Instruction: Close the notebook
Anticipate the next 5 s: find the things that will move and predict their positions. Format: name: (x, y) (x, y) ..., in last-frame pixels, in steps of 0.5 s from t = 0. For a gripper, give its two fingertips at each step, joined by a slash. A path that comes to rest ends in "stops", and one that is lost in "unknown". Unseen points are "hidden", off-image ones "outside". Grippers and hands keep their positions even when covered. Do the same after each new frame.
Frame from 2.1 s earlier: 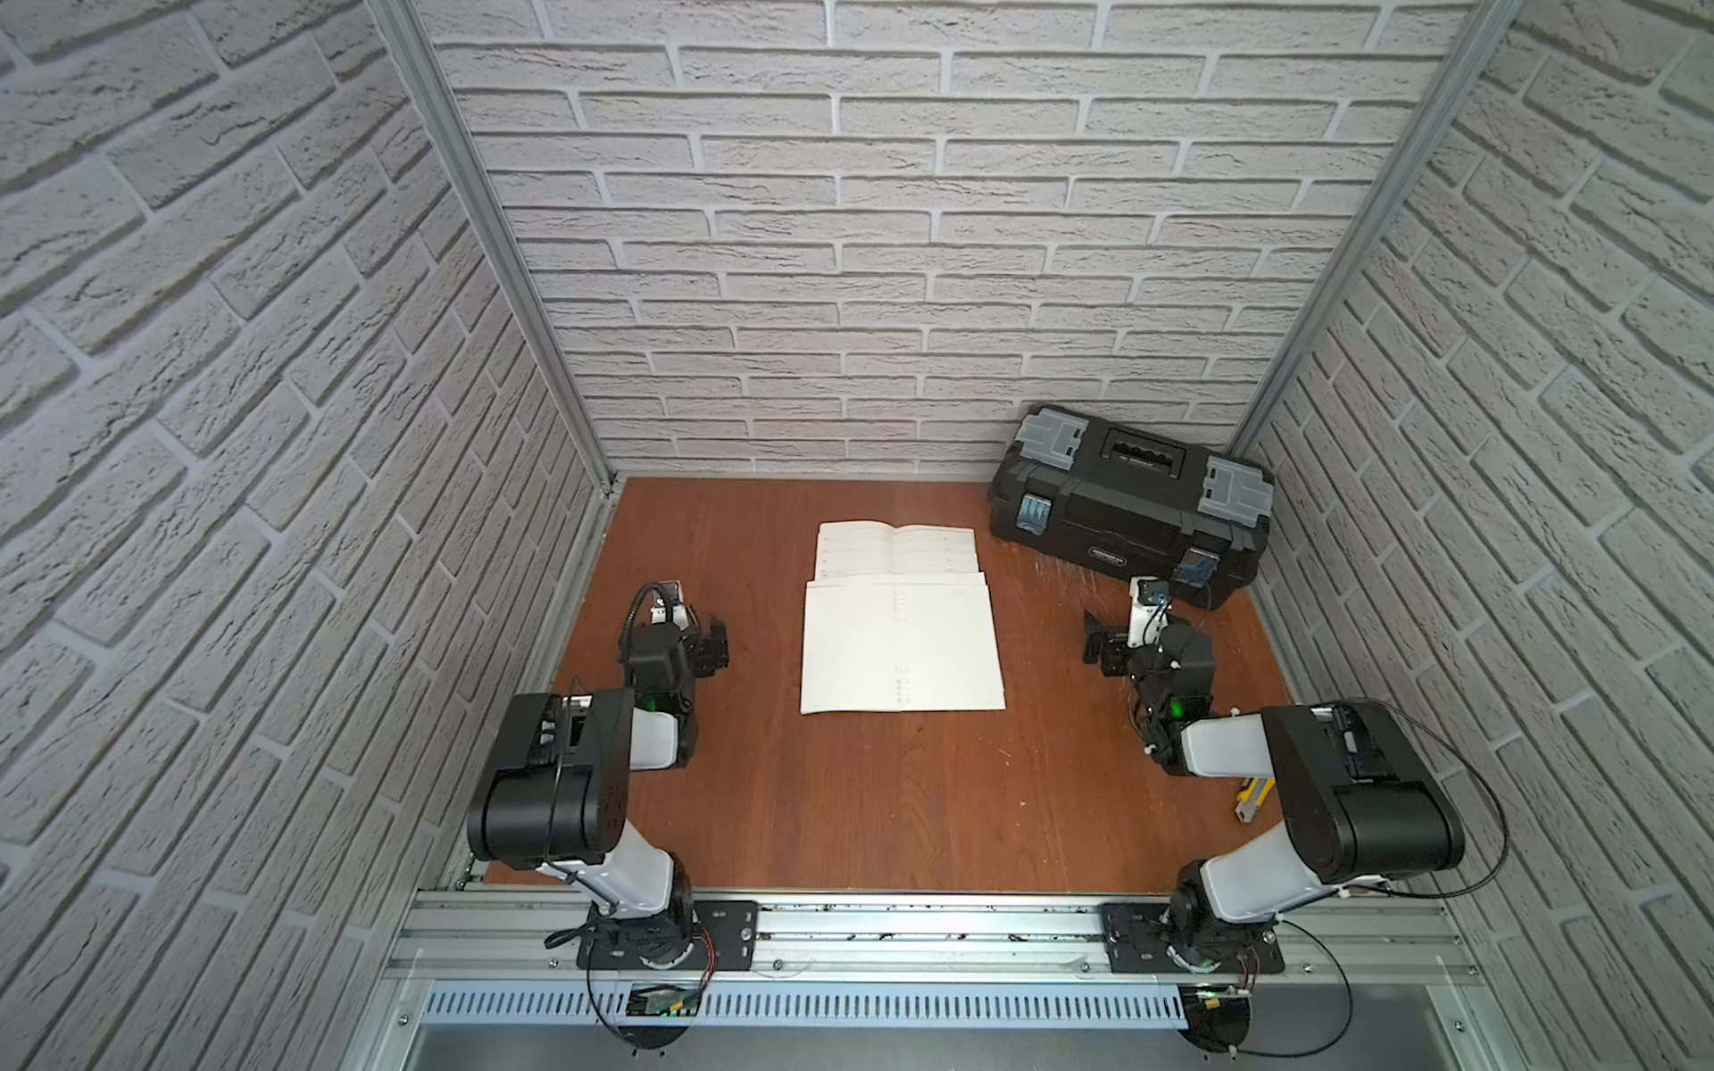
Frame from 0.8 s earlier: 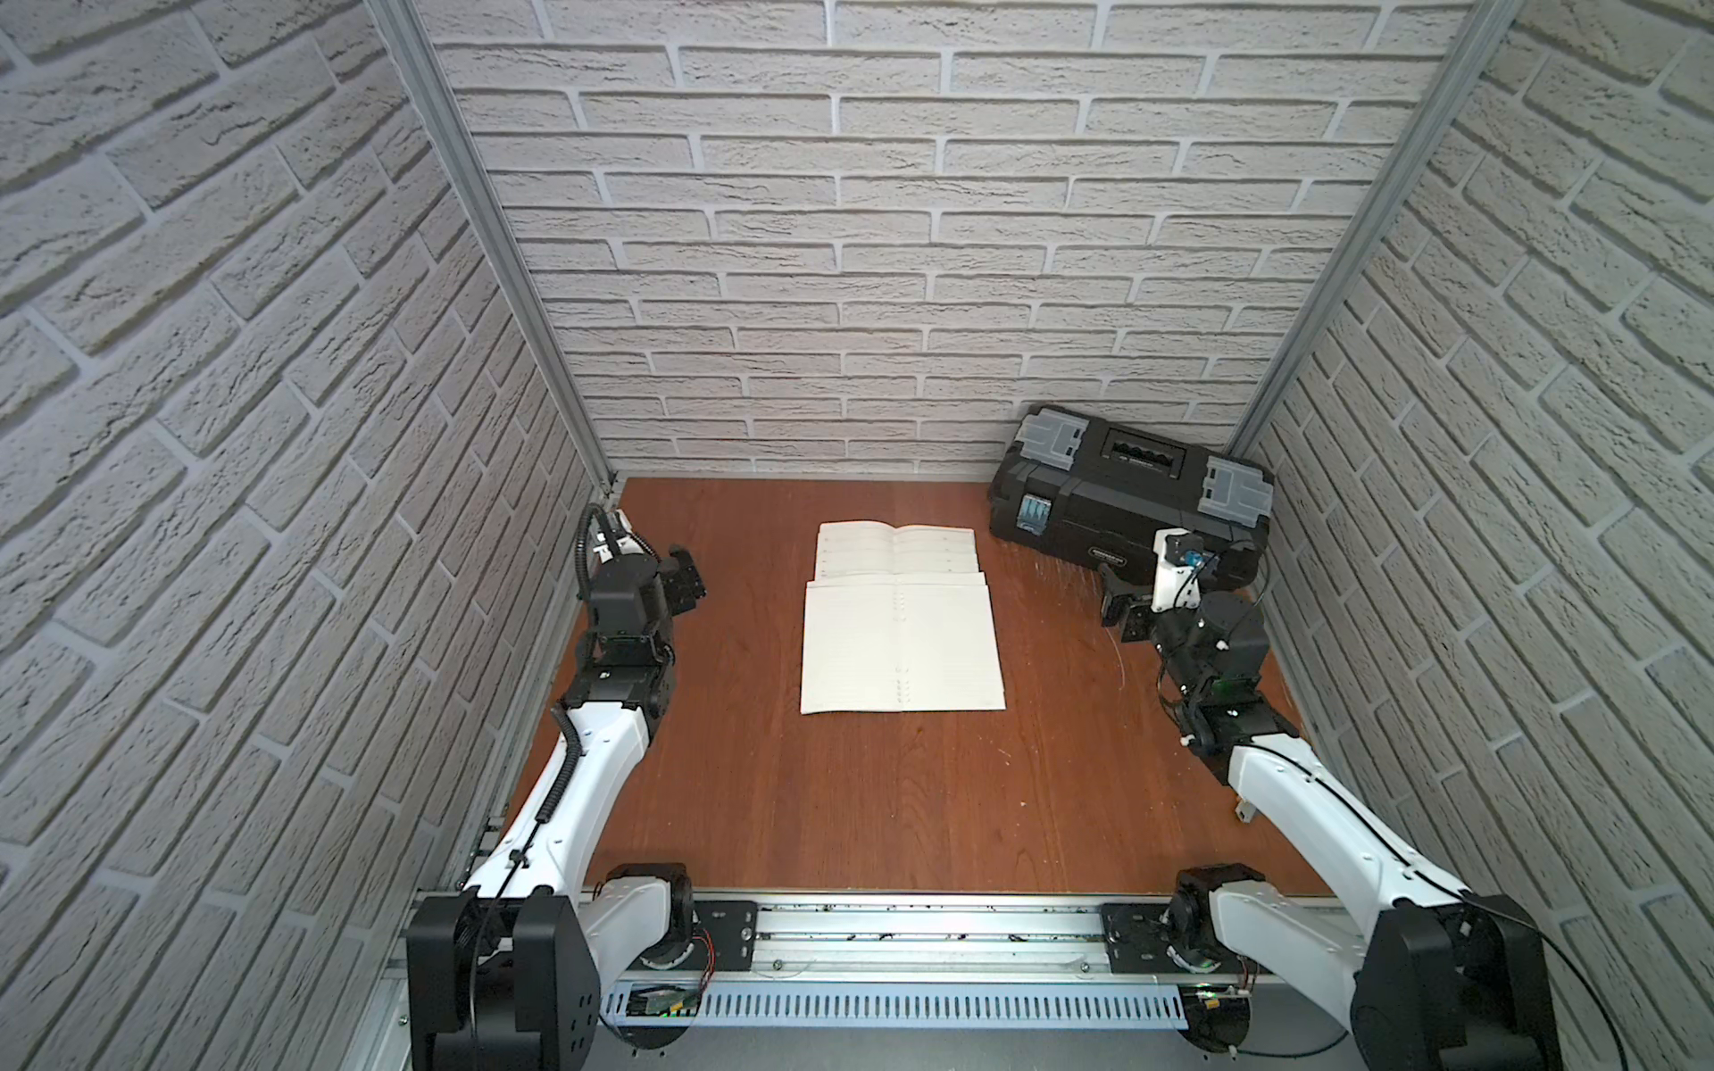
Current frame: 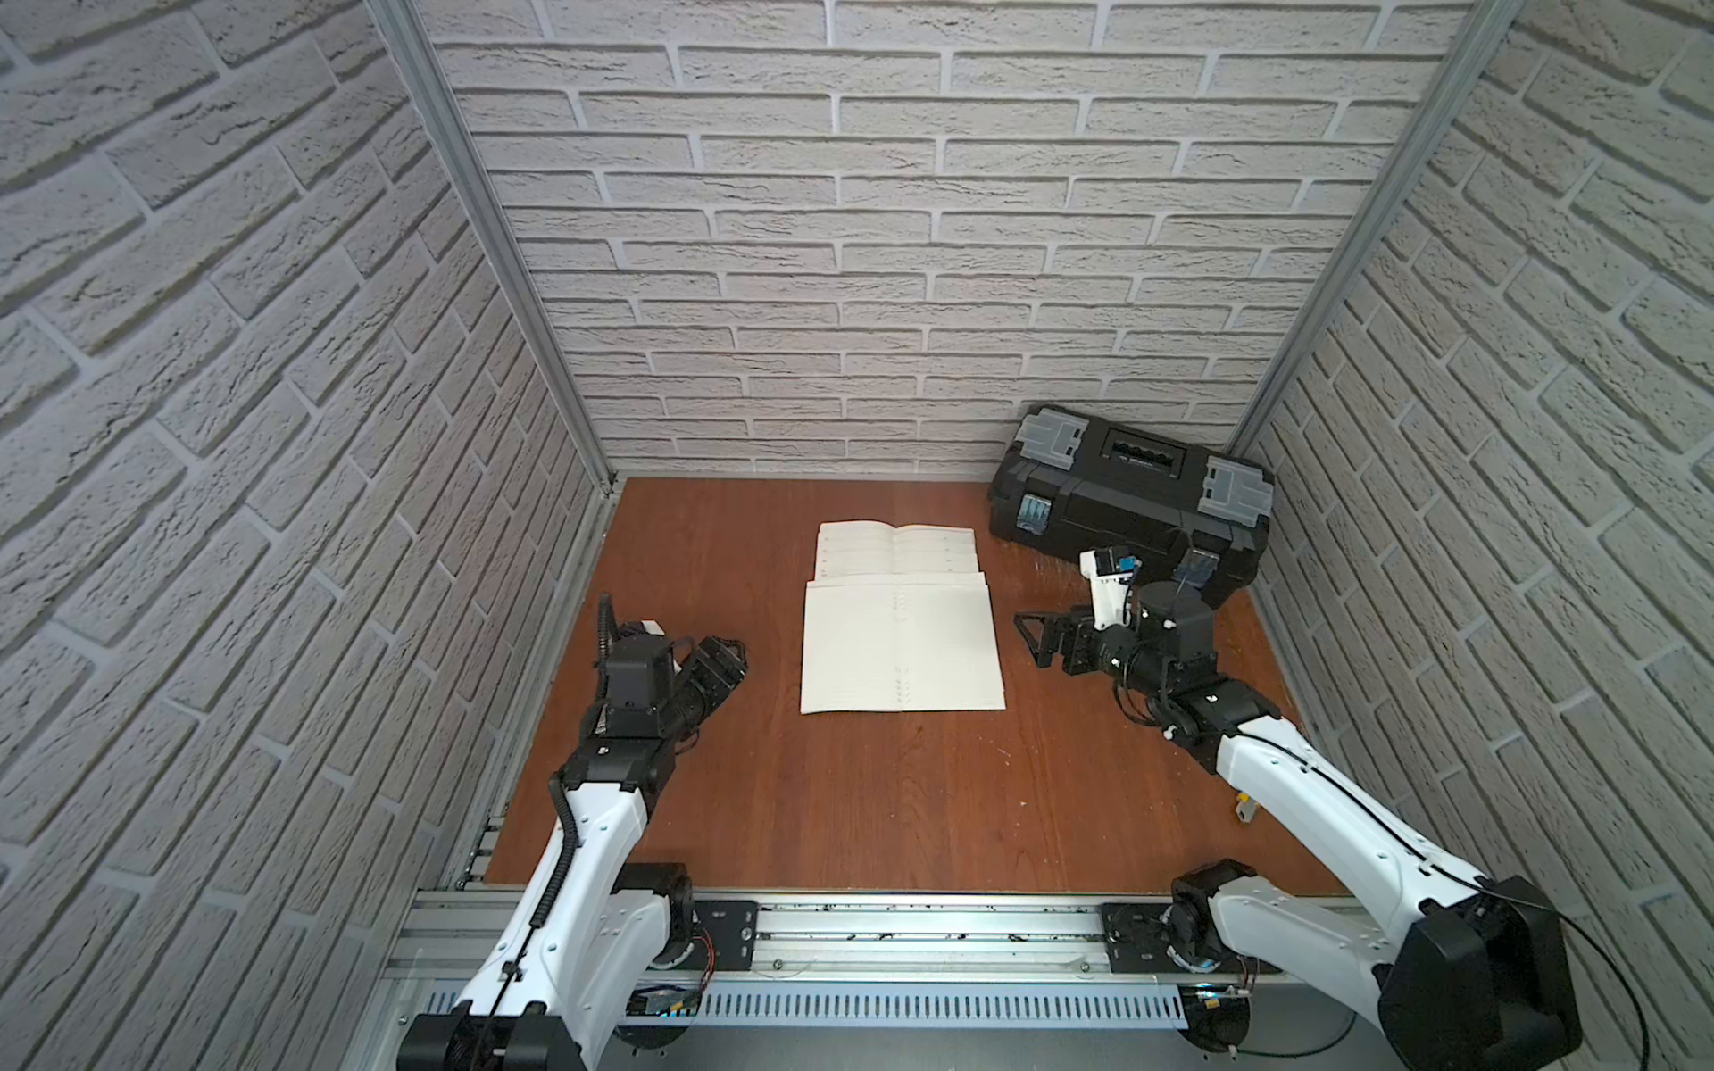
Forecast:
robot's left gripper: (707, 685)/(741, 645) (744, 700)/(773, 659) (785, 693)/(813, 653) (805, 696)/(830, 654) (818, 699)/(839, 654) (835, 722)/(851, 678) (829, 743)/(840, 697) (849, 731)/(853, 691) (826, 731)/(832, 697) (843, 719)/(846, 693) (840, 710)/(843, 696)
robot's right gripper: (1016, 617)/(1069, 610) (950, 630)/(987, 636) (929, 630)/(965, 640) (926, 648)/(968, 659) stops

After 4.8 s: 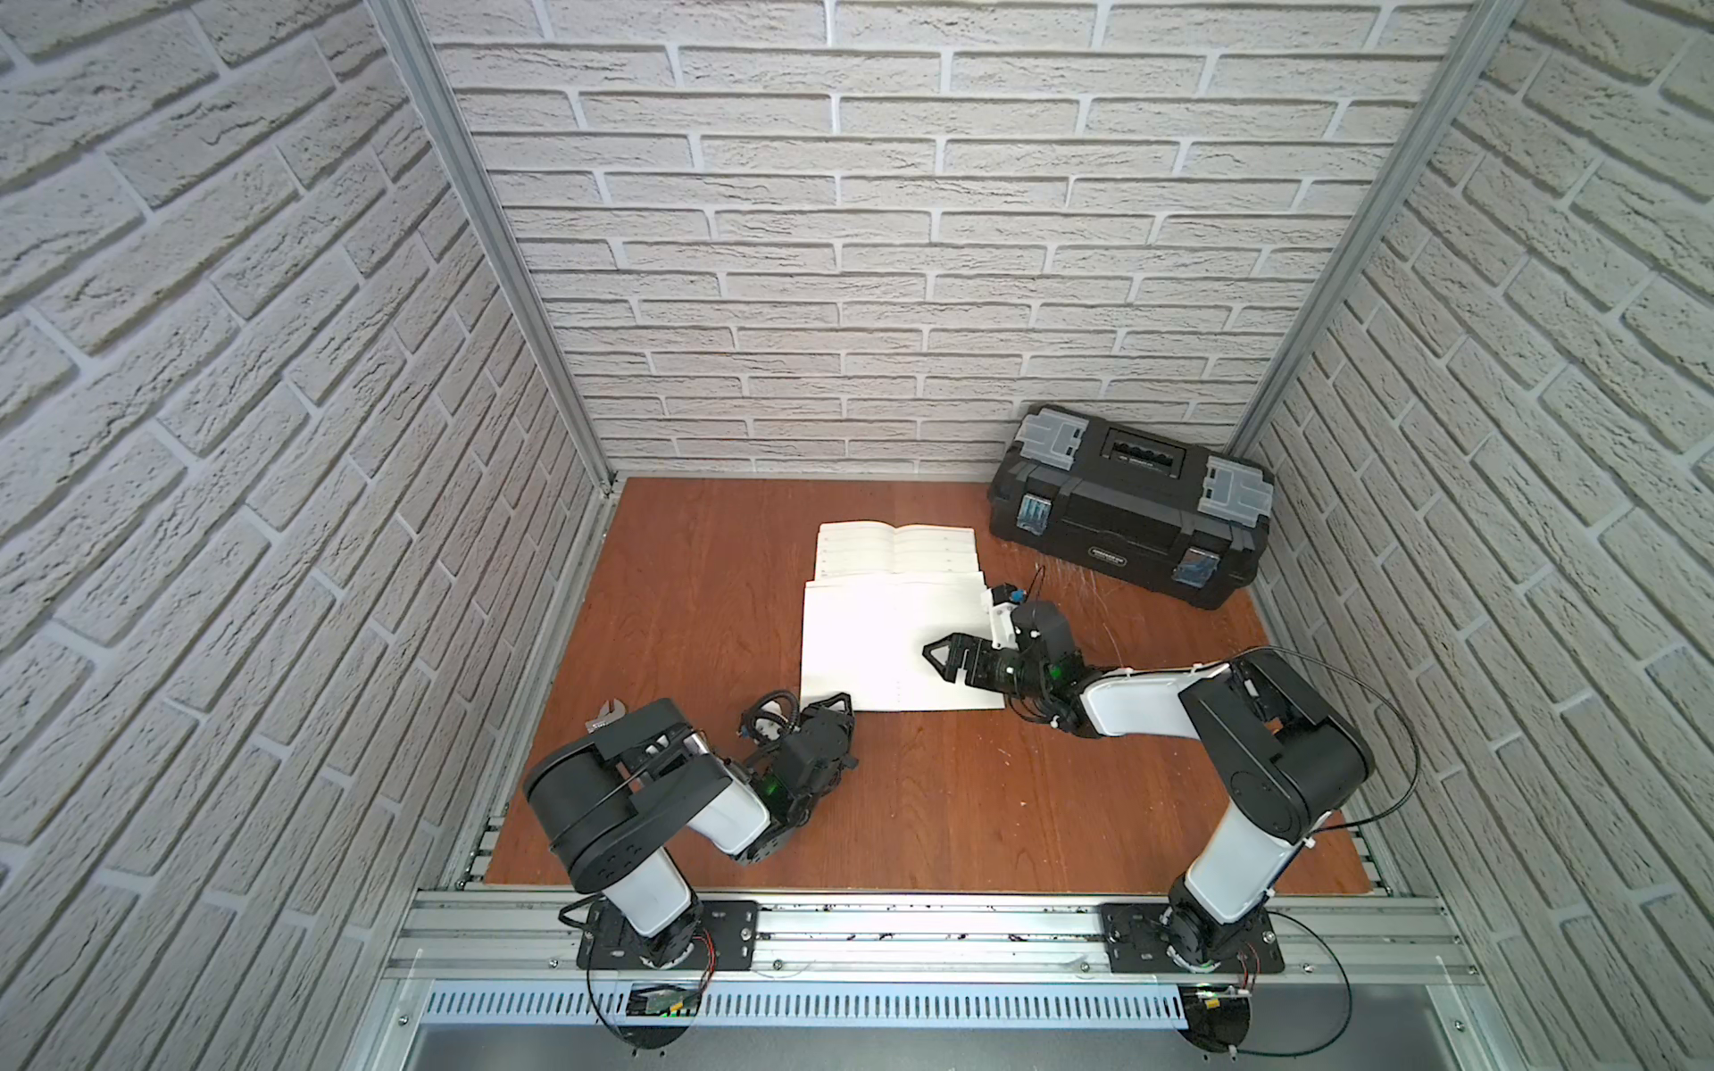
purple notebook: (900, 640) (897, 637) (900, 635) (903, 632) (924, 632) (940, 639) (960, 644) (968, 650) (969, 657) stops
robot's left gripper: (841, 716)/(845, 696) (851, 698)/(851, 694) (859, 694)/(860, 692) (868, 688)/(869, 687) (885, 684)/(887, 684) (895, 683)/(897, 683) (917, 694)/(919, 695) (938, 698)/(958, 710) (942, 708)/(971, 727) (913, 695)/(946, 707) (878, 677)/(905, 669)
robot's right gripper: (925, 651)/(965, 662) (922, 650)/(962, 660) (922, 650)/(962, 660) (920, 655)/(959, 664) (925, 658)/(961, 668) (942, 652)/(980, 666) (1011, 619)/(1060, 636) (1041, 643)/(1094, 664) (1038, 642)/(1089, 663) (982, 592)/(1021, 612) (958, 633)/(997, 653)

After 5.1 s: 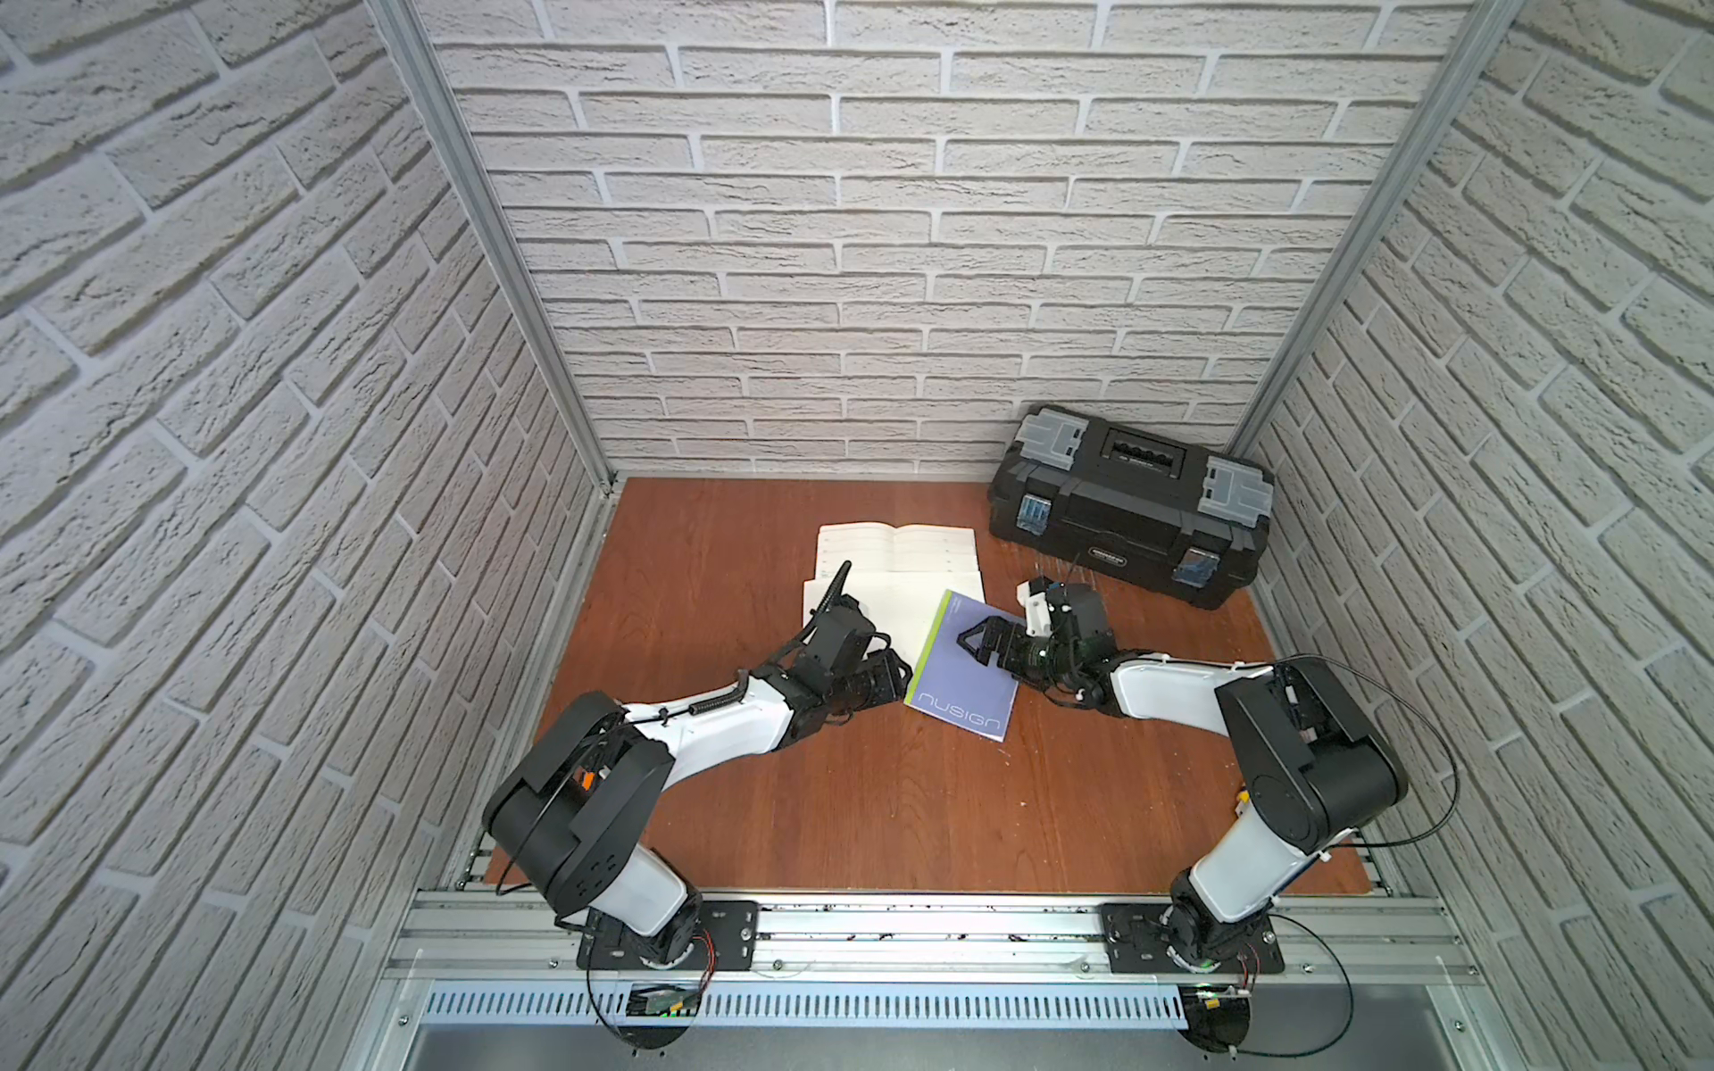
purple notebook: (967, 667) (967, 667) (967, 667) (973, 665) (979, 663) (986, 661) (918, 633) (850, 604) (782, 602) (732, 643) (713, 654)
robot's left gripper: (883, 679)/(910, 671) (914, 657)/(939, 648) (918, 654)/(943, 645) (919, 661)/(944, 652) (932, 654)/(951, 644) (960, 648)/(962, 647) (967, 657)/(969, 657) (900, 587)/(901, 586) (753, 596)/(756, 595) (692, 633)/(694, 631) (676, 651)/(677, 649)
robot's right gripper: (959, 639)/(998, 659) (960, 641)/(999, 660) (959, 639)/(996, 658) (960, 639)/(996, 658) (960, 639)/(997, 658) (964, 639)/(1001, 657) (978, 643)/(1020, 660) (1008, 636)/(1055, 651) (999, 652)/(1044, 668) (996, 663)/(1040, 679) (996, 667)/(1039, 684)

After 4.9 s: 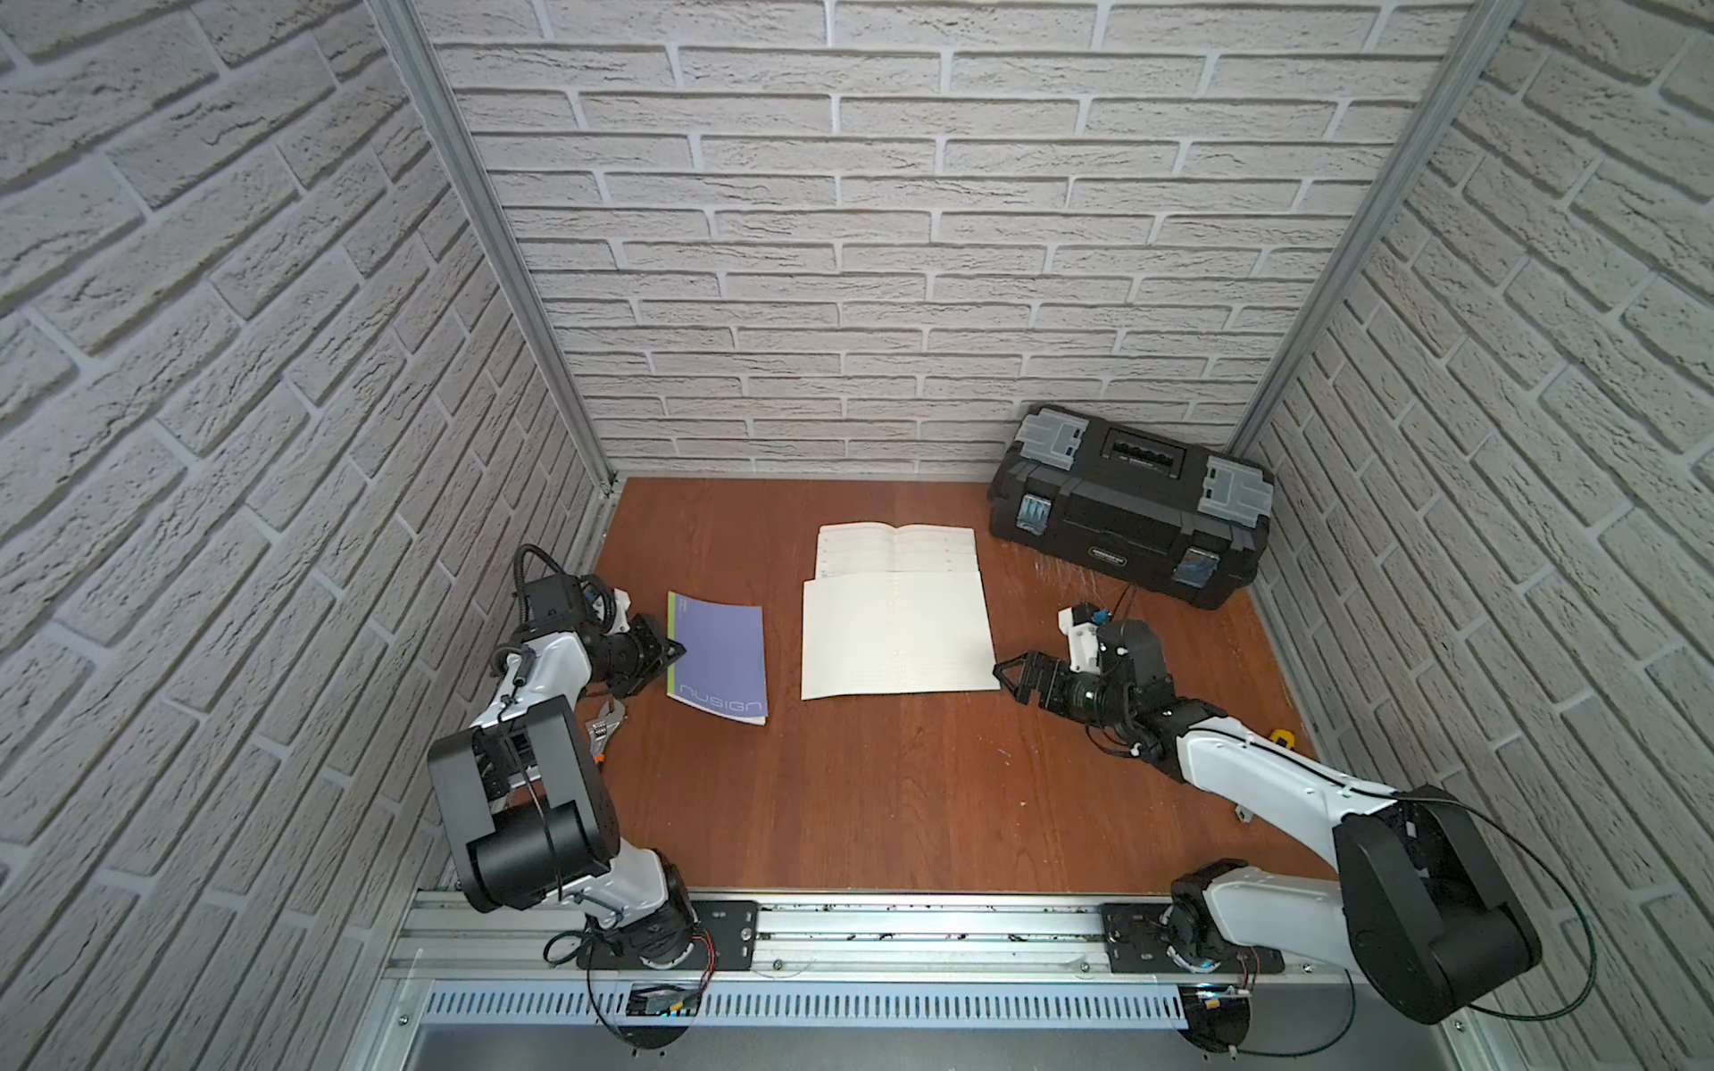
robot's left gripper: (679, 652)/(681, 650) (669, 647)/(671, 646) (650, 660)/(671, 645) (632, 641)/(669, 619) (690, 661)/(725, 639) (739, 643)/(776, 624) (787, 699)/(817, 674) (797, 703)/(820, 674) (821, 698)/(840, 671) (849, 701)/(862, 677) (848, 710)/(859, 684)
robot's right gripper: (996, 669)/(1039, 685) (994, 674)/(1036, 689) (992, 677)/(1033, 692) (991, 677)/(1033, 692) (987, 669)/(1028, 684) (970, 641)/(1009, 651) (946, 645)/(981, 657) stops

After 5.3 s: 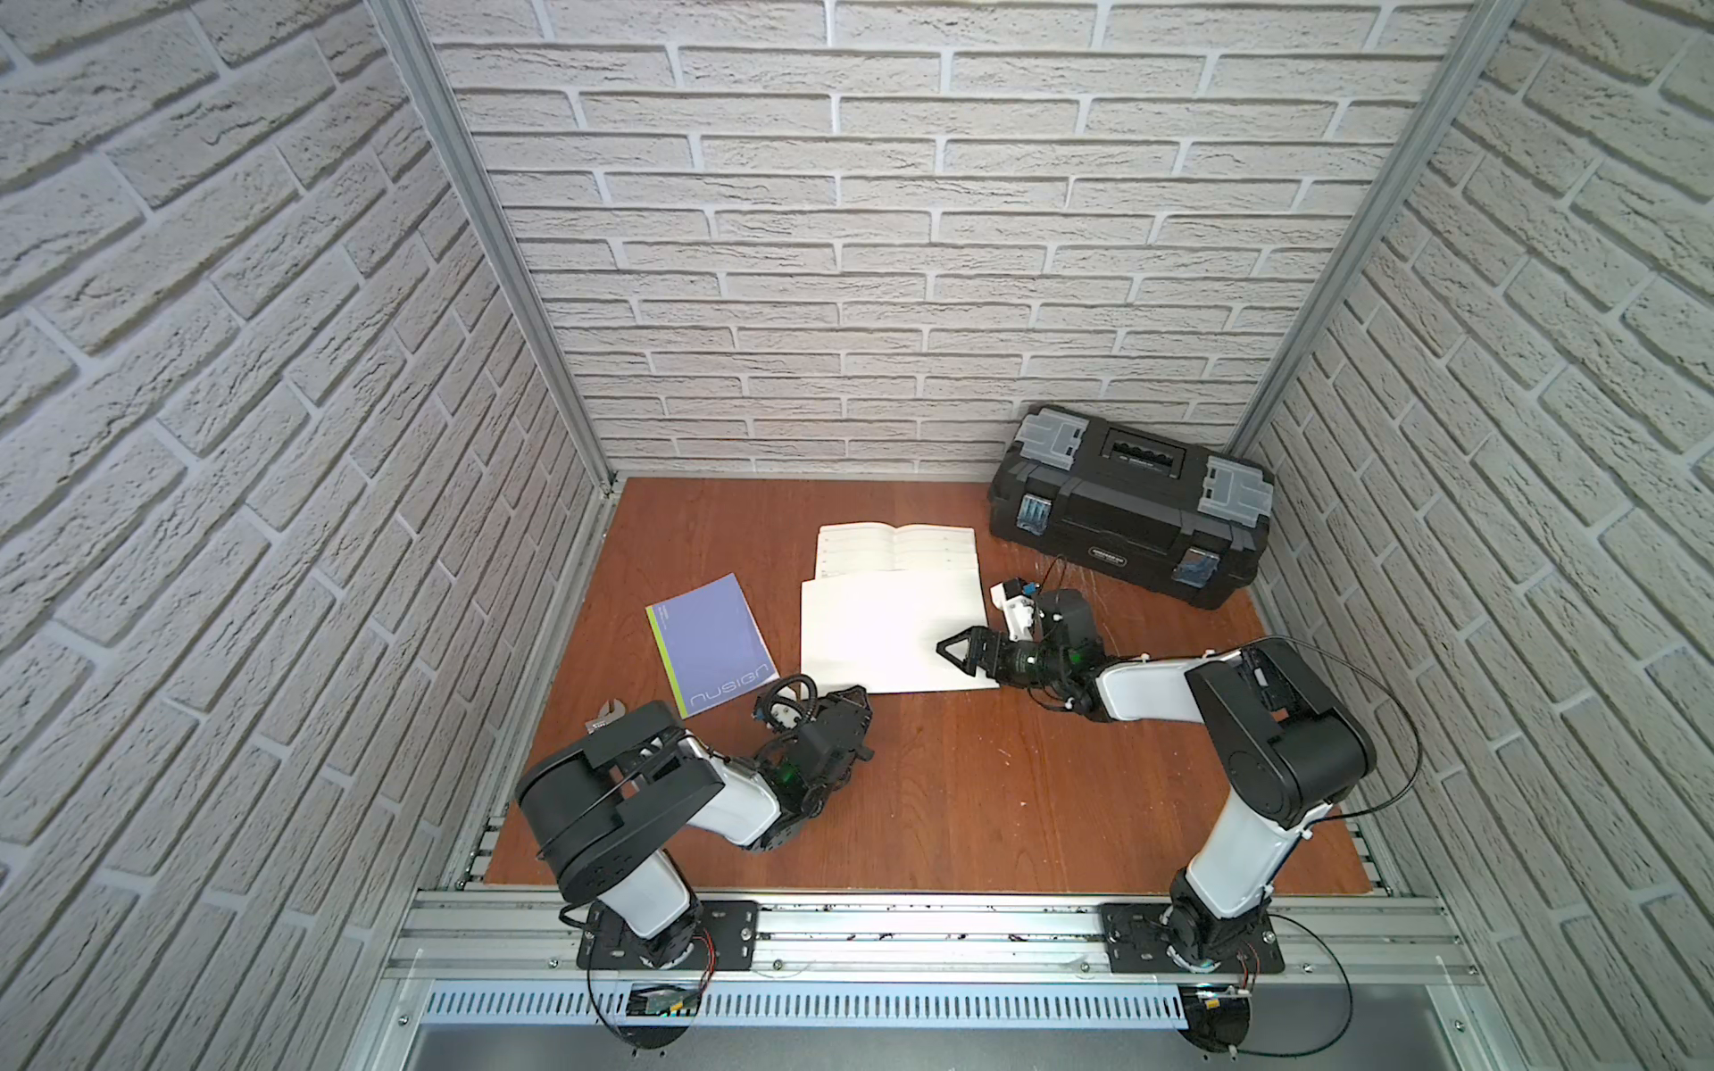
robot's left gripper: (852, 715)/(861, 689) (851, 712)/(857, 691) (852, 702)/(855, 685) (850, 691)/(852, 677) (854, 690)/(855, 686) (861, 663)/(871, 654) (852, 699)/(863, 683) (854, 697)/(860, 682) (851, 691)/(855, 677) (845, 685)/(847, 678) (844, 676)/(845, 676)

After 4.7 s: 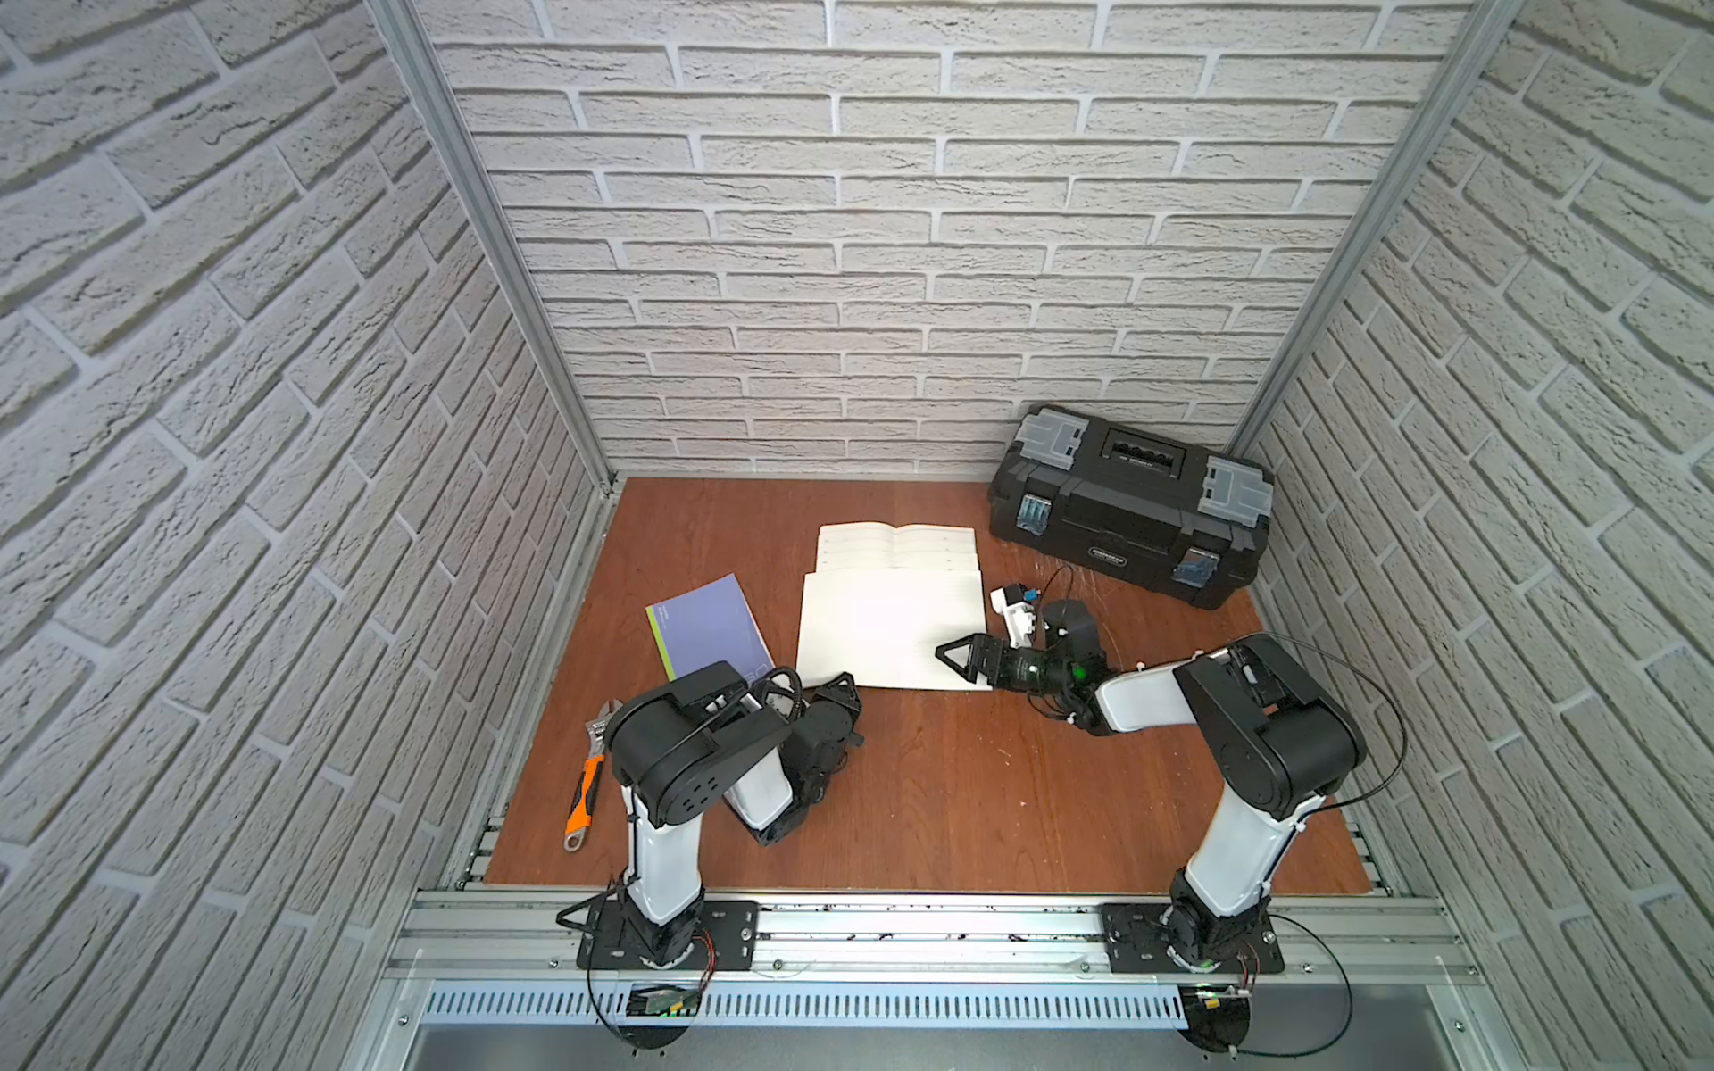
green notebook: (892, 627) (892, 627) (906, 622) (921, 618) (932, 616) (940, 616) (948, 616) (945, 624) stops
robot's left gripper: (843, 684)/(847, 675) (845, 675)/(845, 674) (857, 659)/(858, 658) (886, 662)/(886, 662) (915, 668)/(935, 665) (922, 670)/(946, 668) (919, 653)/(942, 652) (906, 639)/(928, 637) (963, 621)/(981, 622) (915, 586)/(937, 580) (914, 593)/(937, 585)
robot's right gripper: (937, 653)/(968, 662) (937, 653)/(967, 662) (937, 655)/(965, 662) (934, 653)/(960, 660) (934, 650)/(959, 658) (938, 652)/(964, 661) (949, 665)/(981, 676) (979, 680)/(1022, 689) (984, 652)/(1032, 661) (958, 589)/(1002, 601) (944, 610)/(983, 627)

